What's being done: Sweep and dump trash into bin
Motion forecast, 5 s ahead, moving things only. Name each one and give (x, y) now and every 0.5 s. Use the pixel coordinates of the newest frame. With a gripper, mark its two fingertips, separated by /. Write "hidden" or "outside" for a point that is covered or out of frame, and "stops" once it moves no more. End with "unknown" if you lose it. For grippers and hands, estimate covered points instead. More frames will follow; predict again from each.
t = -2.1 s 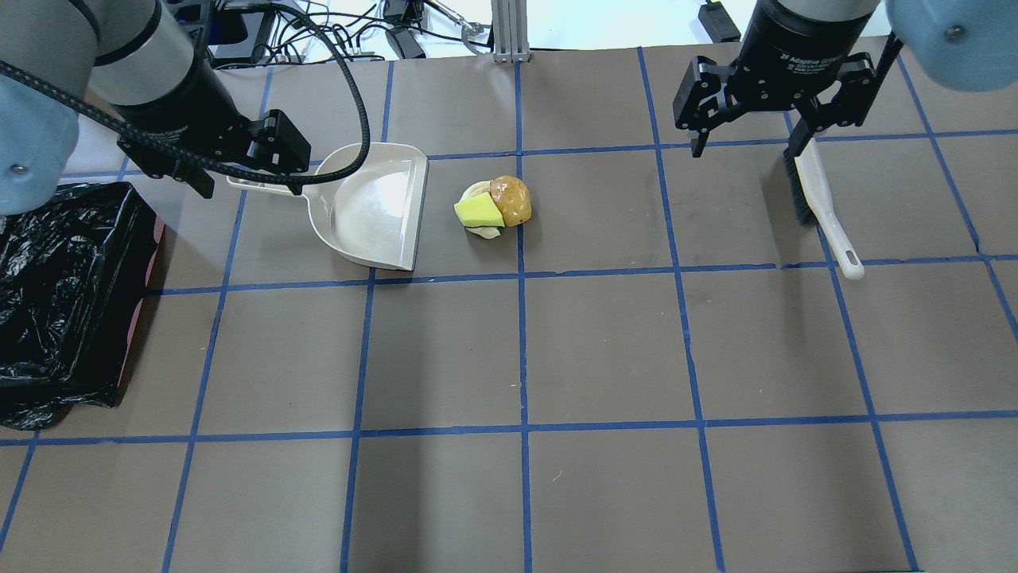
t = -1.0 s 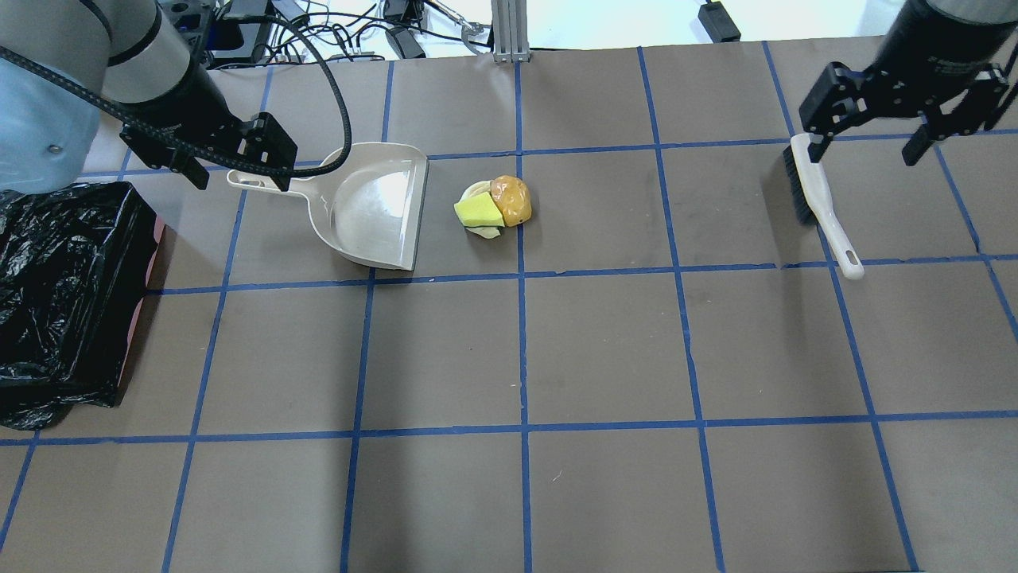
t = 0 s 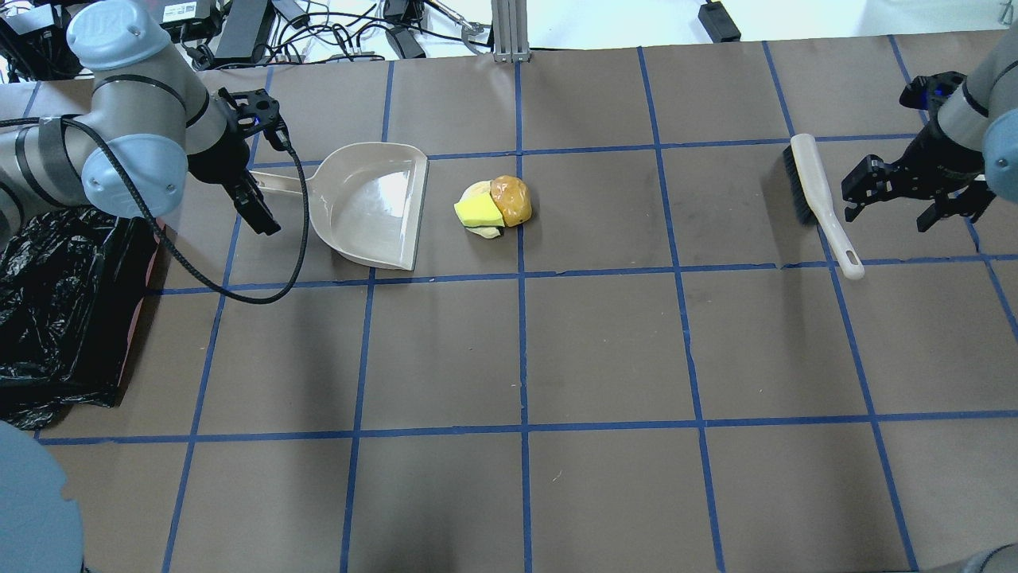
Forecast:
white hand brush with black bristles: (818, 197) (818, 197) (818, 197) (818, 197) (819, 197) (817, 192) (783, 180) (731, 171) (663, 182) (596, 196) (549, 212)
robot's left gripper: (255, 190)/(276, 232) (274, 174)/(264, 222) (282, 160)/(268, 207) (283, 166)/(273, 212) (279, 170)/(270, 214) (279, 182)/(275, 201) stops
robot's right gripper: (850, 217)/(917, 227) (834, 232)/(897, 240) (824, 245)/(878, 249) (814, 243)/(859, 245) (821, 245)/(847, 246) (825, 242)/(842, 243) (786, 230)/(803, 230) (732, 220)/(749, 222) (653, 225)/(670, 228) (579, 251)/(597, 255) (534, 273)/(550, 276)

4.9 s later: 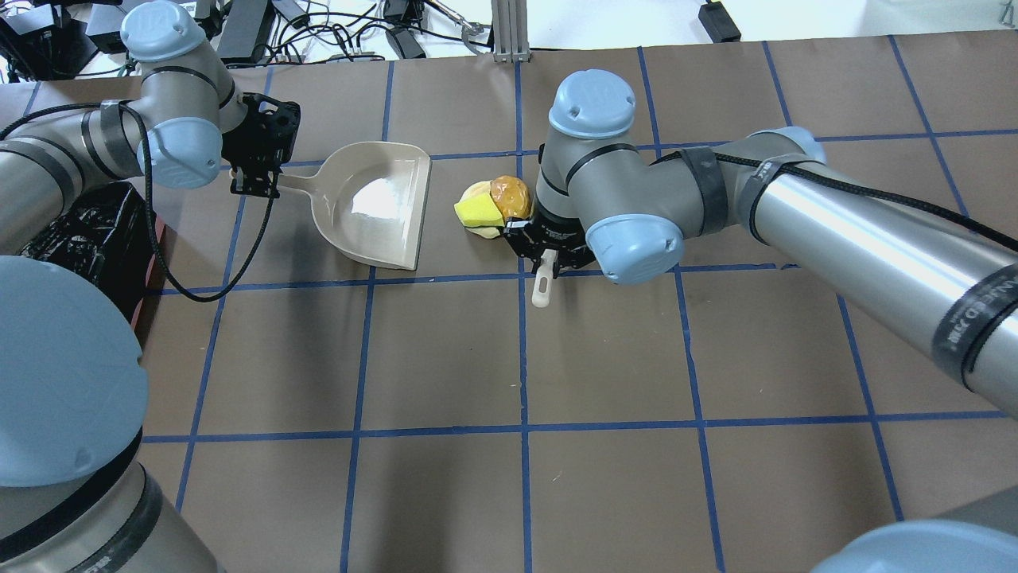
white hand brush with black bristles: (552, 210) (529, 226) (502, 229) (474, 230) (441, 231) (402, 233) (385, 238) (406, 230) (445, 202) (469, 182) (468, 182)
yellow sponge piece: (477, 210) (477, 210) (456, 209) (433, 208) (406, 206) (385, 204) hidden hidden hidden (382, 213) (382, 213)
orange-brown bread roll: (511, 201) (509, 199) hidden hidden hidden hidden hidden (437, 182) (428, 181) stops
pale curved pastry: (480, 210) (480, 210) hidden hidden hidden hidden hidden hidden hidden (400, 194) (401, 194)
robot's right gripper: (537, 270)/(554, 274) (514, 285)/(530, 289) (484, 289)/(500, 294) (458, 283)/(473, 289) (422, 293)/(438, 299) (372, 282)/(388, 290) (348, 288)/(364, 297) (378, 294)/(394, 300) (445, 260)/(463, 263) (474, 236)/(491, 236) (473, 242)/(489, 242)

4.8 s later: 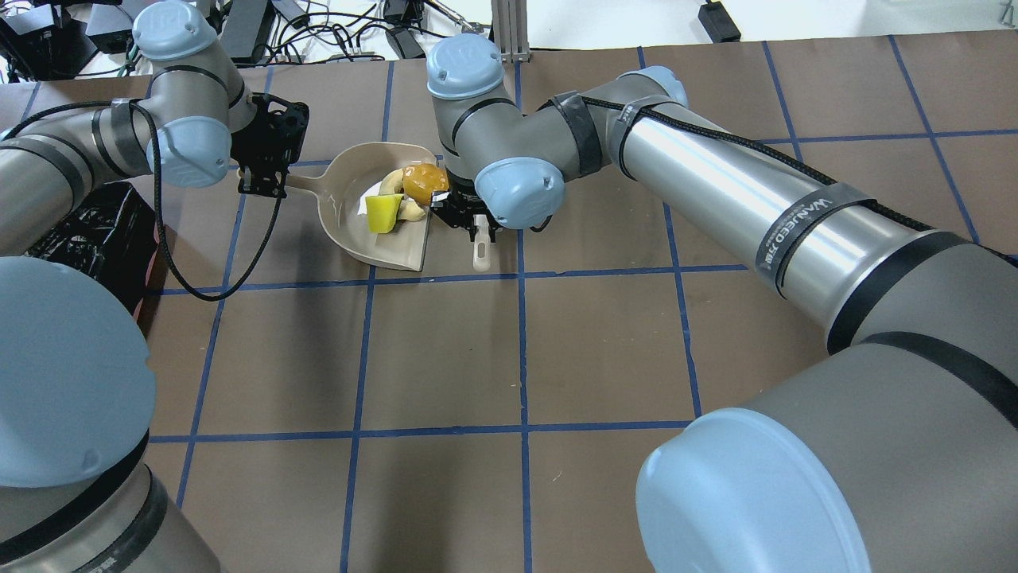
beige dustpan: (364, 202) (364, 202) (364, 202) (364, 202) (364, 202) (360, 199) (349, 189) (337, 179) (292, 178) (175, 198) (58, 218)
white hand brush with black bristles: (472, 180) (462, 186) (450, 191) (435, 196) (420, 201) (438, 196) (521, 169) (605, 141) (683, 130) (752, 155) (821, 179)
yellow sponge piece: (382, 213) (382, 213) (382, 213) (377, 213) (368, 211) (357, 207) (344, 201) (330, 196) (282, 200) (158, 222) (34, 245)
orange-brown bread roll: (425, 181) (424, 180) (420, 181) (409, 181) (401, 180) hidden hidden hidden (323, 151) (204, 163) (84, 176)
pale curved pastry: (401, 194) (401, 194) (399, 194) (393, 192) (382, 190) (370, 187) (360, 182) (349, 176) (304, 178) (181, 198) (59, 218)
robot's left gripper: (288, 182)/(284, 198) (288, 182)/(284, 198) (288, 182)/(284, 198) (289, 182)/(285, 199) (289, 182)/(285, 199) (290, 183)/(286, 199) (290, 185)/(286, 201) (281, 175)/(279, 192) (215, 177)/(212, 195) (73, 212)/(69, 230) outside
robot's right gripper: (476, 238)/(492, 238) (464, 244)/(480, 246) (444, 250)/(459, 252) (425, 254)/(441, 257) (405, 259)/(421, 263) (400, 256)/(416, 260) (449, 226)/(466, 229) (550, 183)/(568, 185) (702, 172)/(721, 175) (802, 196)/(819, 198) (842, 229)/(859, 230)

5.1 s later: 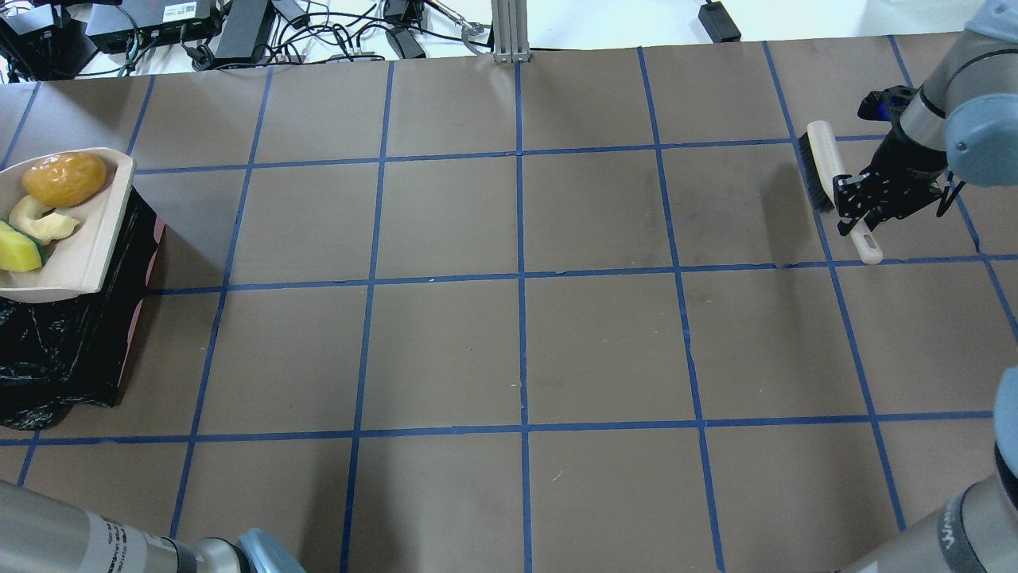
beige dustpan: (40, 221) (4, 256) hidden hidden hidden hidden (37, 194) (168, 174) (292, 191) (345, 192) (353, 198)
white hand brush with black bristles: (832, 183) (825, 192) (821, 196) (821, 199) stops
yellow sponge piece: (14, 248) hidden hidden hidden hidden (24, 358) (24, 358) (24, 358) (24, 358) hidden hidden
orange-brown bread roll: (65, 178) (6, 212) hidden (53, 317) (49, 321) (46, 325) (46, 325) (46, 325) (46, 325) hidden hidden
pale curved pastry: (40, 221) hidden hidden (2, 312) (29, 305) (48, 301) (48, 301) (48, 301) (48, 301) (48, 301) hidden
robot's left gripper: outside outside outside outside outside outside outside (67, 142)/(57, 163) (203, 172)/(198, 190) (266, 178)/(262, 194) (274, 180)/(270, 196)
robot's right gripper: (843, 231)/(860, 232) (837, 240)/(854, 240) (835, 244)/(851, 244) (834, 243)/(854, 243) (828, 230)/(876, 231) (833, 177)/(889, 175) (785, 125)/(839, 119) (709, 129)/(790, 118) (712, 128)/(793, 117) (716, 129)/(798, 118) (714, 140)/(795, 130)

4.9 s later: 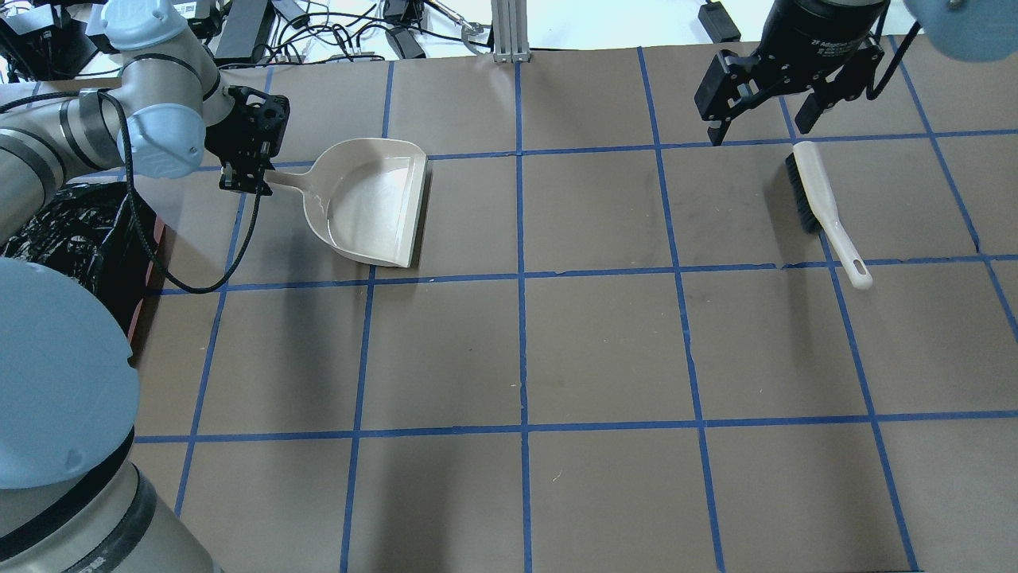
robot's left gripper: (274, 179)/(269, 196) (278, 182)/(273, 199) (278, 185)/(274, 201) (279, 188)/(275, 204) (278, 189)/(275, 205) (280, 187)/(277, 203) (280, 169)/(273, 206) (268, 166)/(264, 204) (222, 164)/(242, 204) (179, 181)/(232, 210) (242, 168)/(317, 173)

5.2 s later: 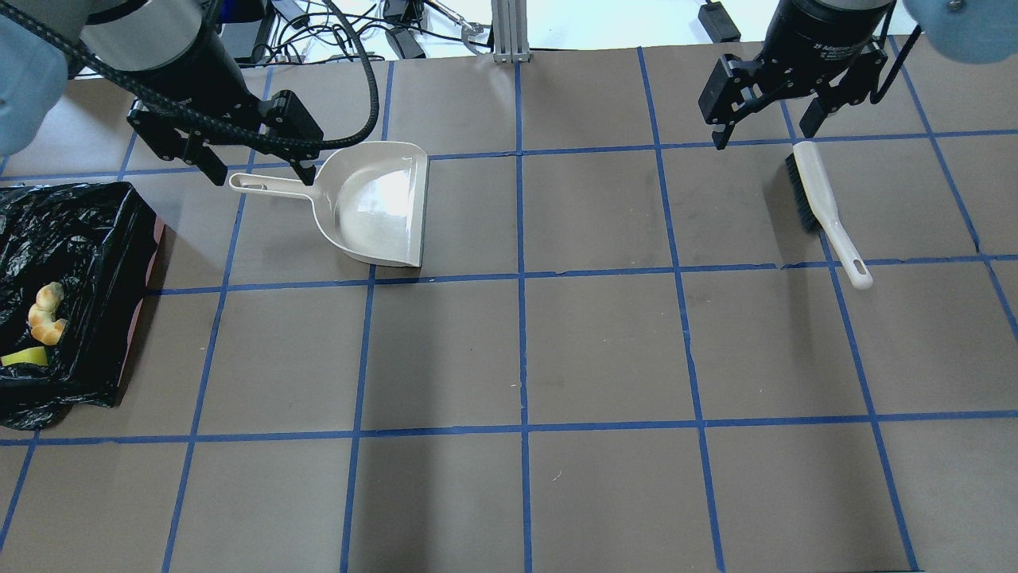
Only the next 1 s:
robot's left gripper: (230, 182)/(311, 180) (210, 207)/(297, 192) (215, 195)/(300, 181)

